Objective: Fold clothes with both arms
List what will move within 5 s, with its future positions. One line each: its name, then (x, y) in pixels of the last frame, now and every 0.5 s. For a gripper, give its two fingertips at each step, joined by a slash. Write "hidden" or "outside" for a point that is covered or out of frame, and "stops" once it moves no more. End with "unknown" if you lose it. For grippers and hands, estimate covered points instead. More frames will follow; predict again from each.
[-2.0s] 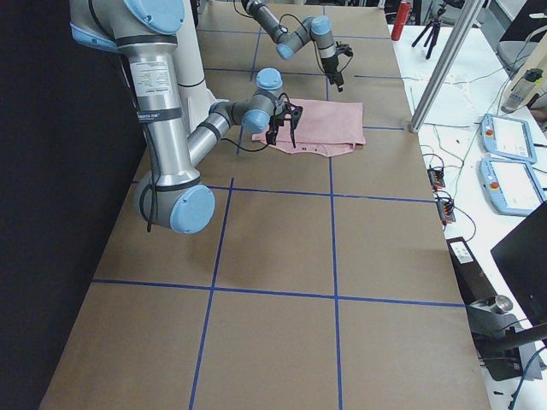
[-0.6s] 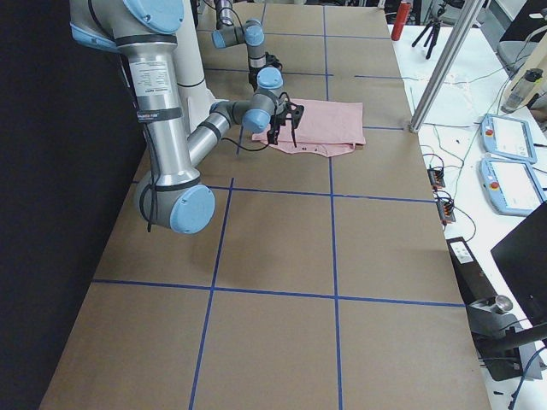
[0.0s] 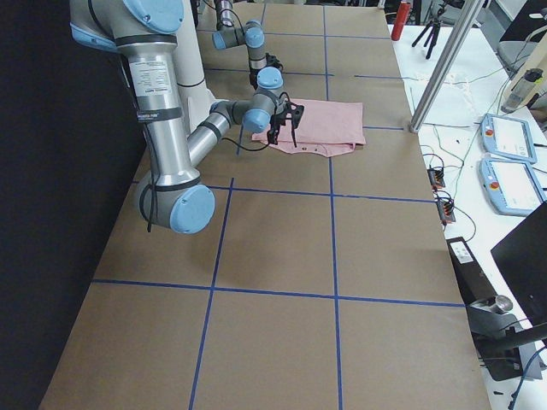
robot's left gripper: (257, 95)/(267, 102) (258, 97)/(266, 102) (260, 100)/(262, 102) (260, 99)/(260, 99) stops
robot's right gripper: (283, 126)/(276, 144) (283, 126)/(276, 143) (284, 125)/(277, 143) (284, 126)/(277, 144) (277, 125)/(268, 142) (269, 123)/(259, 137) (266, 129)/(255, 140) (266, 134)/(256, 146) (265, 136)/(258, 145) (264, 138)/(261, 142) (265, 137)/(264, 138)

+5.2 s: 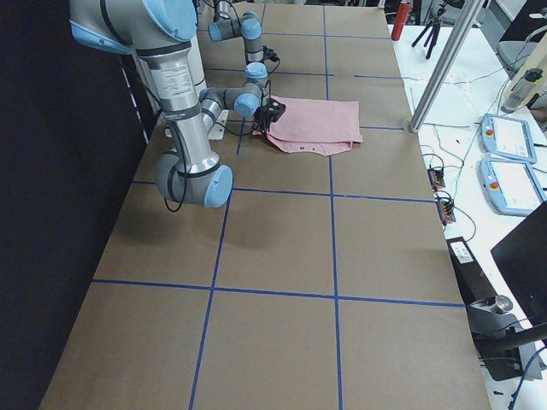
pink shirt: (309, 125) (302, 123) (294, 121) (294, 120) (299, 120) (303, 121) (312, 122) stops
robot's left gripper: (259, 95)/(259, 95) (249, 92)/(249, 92) (239, 84)/(239, 84) (257, 81)/(257, 81) (280, 85)/(280, 85) (286, 87)/(286, 87) (326, 87)/(326, 87) (341, 81)/(350, 83) (337, 75)/(351, 78) (340, 58)/(352, 62) (343, 48)/(353, 53)
robot's right gripper: (265, 134)/(264, 135) (258, 127)/(258, 128) (248, 124)/(248, 124) (261, 119)/(261, 120) (278, 121)/(277, 122) (288, 124)/(288, 125) (323, 127)/(322, 129) (353, 123)/(346, 134) (356, 121)/(349, 136) (339, 112)/(333, 126) (323, 115)/(322, 127)

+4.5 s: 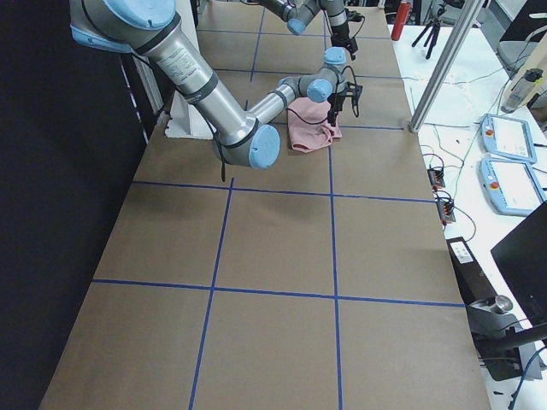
robot's left gripper: (341, 58)/(352, 62) (343, 48)/(353, 53) (343, 47)/(353, 51) (342, 47)/(353, 51) (340, 45)/(350, 50) (338, 23)/(342, 30) outside/(336, 6) outside outside outside outside/(309, 1)
robot's right gripper: (339, 112)/(333, 126) (323, 115)/(322, 127) (320, 124)/(323, 134) (342, 134)/(347, 144) (361, 155)/(366, 169) (359, 206)/(368, 227) (339, 257)/(347, 286) (325, 273)/(330, 305) (328, 264)/(333, 296) (327, 260)/(328, 291) (313, 266)/(312, 297)

